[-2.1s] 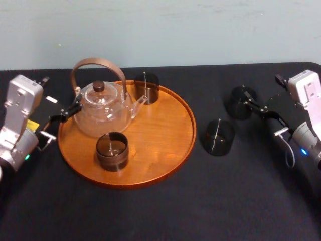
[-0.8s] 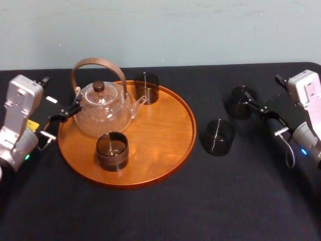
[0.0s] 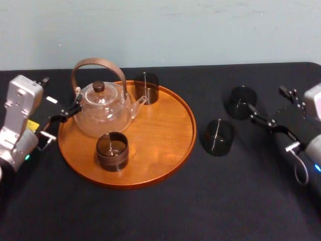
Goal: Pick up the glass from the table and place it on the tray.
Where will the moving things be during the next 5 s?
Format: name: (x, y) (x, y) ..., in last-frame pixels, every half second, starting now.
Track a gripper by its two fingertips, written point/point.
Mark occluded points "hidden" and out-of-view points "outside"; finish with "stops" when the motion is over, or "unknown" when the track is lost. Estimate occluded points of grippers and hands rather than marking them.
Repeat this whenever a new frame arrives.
smoky glass cup: (219, 137) (219, 137) (219, 137) (219, 137) (219, 137) (218, 137) (216, 137) (214, 135) (202, 130) (186, 127) (168, 128)
robot's right gripper: (252, 109)/(280, 93) (248, 136)/(276, 117) (230, 151)/(255, 133) (224, 149)/(248, 131) (216, 145)/(239, 128) (207, 143)/(229, 127) (202, 144)/(223, 126) (203, 142)/(223, 127) (192, 137)/(212, 120) (172, 129)/(191, 109) (155, 135)/(174, 114)

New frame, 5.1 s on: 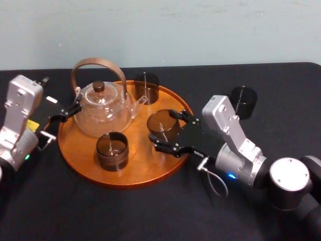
smoky glass cup: (164, 129) (152, 135) (149, 138) (149, 141) (149, 143) (149, 144) stops
robot's right gripper: (152, 136)/(171, 115) (141, 142)/(159, 120) (136, 145)/(154, 123) (137, 148)/(155, 126) (139, 150)/(156, 129) (138, 152)/(155, 132) (137, 153)/(154, 132) (139, 155)/(158, 133) (147, 160)/(166, 137) (172, 161)/(192, 139) (206, 145)/(229, 127)

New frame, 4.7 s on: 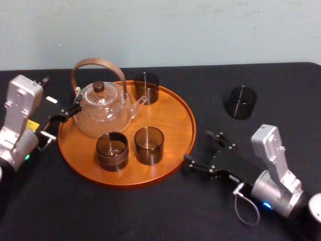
robot's right gripper: (186, 156)/(207, 136) (222, 137)/(246, 121) (246, 128)/(271, 116) (250, 125)/(275, 114) (246, 122)/(270, 112) (242, 115)/(267, 105) (238, 109)/(262, 99) (235, 105)/(258, 96) (229, 104)/(251, 95) stops

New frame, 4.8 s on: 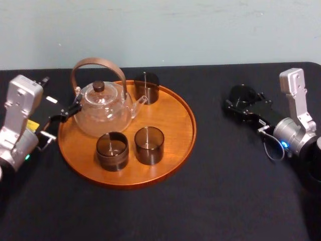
smoky glass cup: (241, 101) (242, 101) (242, 100) (242, 100) (242, 100) (239, 98) (233, 92) (211, 92) (191, 99) (179, 107) (171, 112)
robot's right gripper: (228, 104)/(249, 95) (229, 103)/(249, 96) (229, 103)/(249, 96) (229, 103)/(249, 96) (229, 103)/(249, 96) (226, 104)/(245, 96) (221, 95)/(241, 84) (196, 97)/(216, 84) (163, 111)/(181, 96) (156, 116)/(173, 101) (158, 119)/(174, 103)

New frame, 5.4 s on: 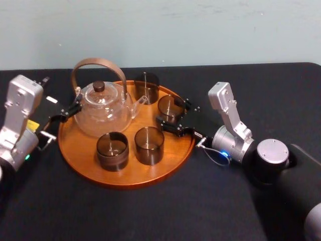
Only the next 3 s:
robot's right gripper: (158, 119)/(174, 103) (158, 119)/(177, 102) (168, 124)/(187, 108) (186, 128)/(206, 111) (222, 105)/(245, 92) (235, 97)/(259, 86) (233, 98)/(257, 87)

